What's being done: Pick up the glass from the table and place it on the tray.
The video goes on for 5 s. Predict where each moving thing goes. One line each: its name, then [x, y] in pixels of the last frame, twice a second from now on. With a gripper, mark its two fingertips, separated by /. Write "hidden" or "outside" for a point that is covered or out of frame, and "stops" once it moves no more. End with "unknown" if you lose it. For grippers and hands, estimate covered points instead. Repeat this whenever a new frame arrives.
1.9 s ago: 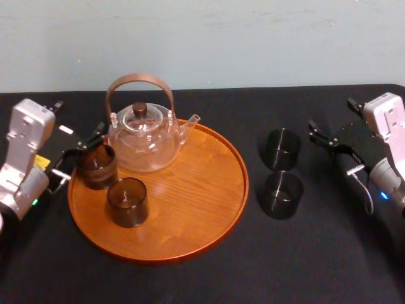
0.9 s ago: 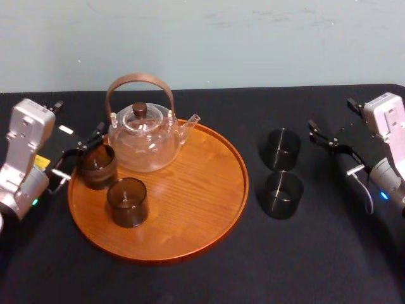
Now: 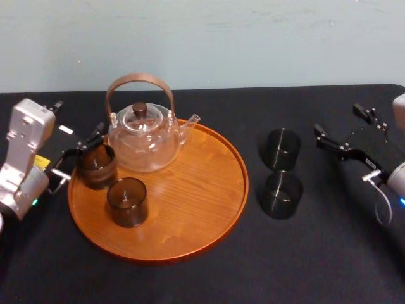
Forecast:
smoky brown glass cup: [282, 195] [282, 195] [282, 195] [282, 195] [282, 195] [282, 195] [282, 195] [282, 195] [282, 195] [277, 185] [269, 167]
robot's right gripper: [318, 126]/[354, 108] [317, 159]/[350, 138] [311, 196]/[338, 169] [300, 210]/[324, 180] [291, 205]/[315, 179] [284, 202]/[308, 177] [273, 199]/[296, 173] [269, 199]/[292, 173] [270, 197]/[291, 174] [270, 192]/[291, 169] [261, 169]/[282, 144]

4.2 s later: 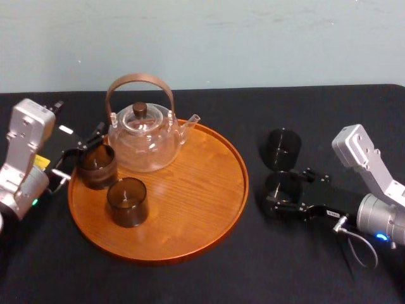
smoky brown glass cup: [282, 195] [274, 178] [260, 164] [224, 163] [191, 182] [190, 196] [189, 211] stops
robot's right gripper: [270, 197]/[291, 174] [268, 182]/[290, 158] [252, 165]/[272, 138] [211, 169]/[229, 139] [181, 188]/[197, 156] [178, 212]/[193, 180] [179, 217]/[194, 186] [180, 218]/[195, 186] [179, 219]/[196, 185] [183, 220]/[198, 185] [212, 218]/[226, 181]

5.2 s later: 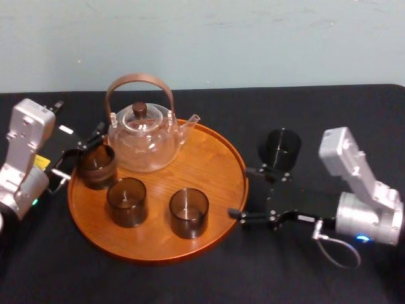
smoky brown glass cup: [282, 150] [282, 150] [282, 150] [282, 150] [282, 150] [282, 150] [282, 150] [281, 147] [281, 143] [271, 134] [237, 134]
robot's right gripper: [228, 208]/[245, 173] [273, 174]/[298, 148] [289, 159]/[318, 140] [286, 161]/[315, 144] [280, 158]/[308, 142] [270, 155]/[298, 138] [268, 152]/[295, 135] [269, 152]/[294, 136] [270, 151]/[294, 135] [259, 137]/[282, 117] [221, 139]/[241, 115]

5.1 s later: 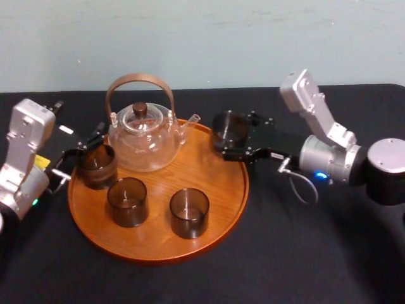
smoky brown glass cup: [229, 134] [214, 153] [214, 161] [213, 164] stops
robot's right gripper: [215, 142]/[235, 118] [202, 160]/[220, 136] [202, 169]/[220, 145] [202, 171]/[220, 148] [202, 174]/[222, 149] [203, 173]/[222, 147] [225, 174]/[244, 147] [265, 159]/[289, 133] [291, 135]/[323, 117] [292, 142]/[325, 125] [292, 142]/[324, 124]

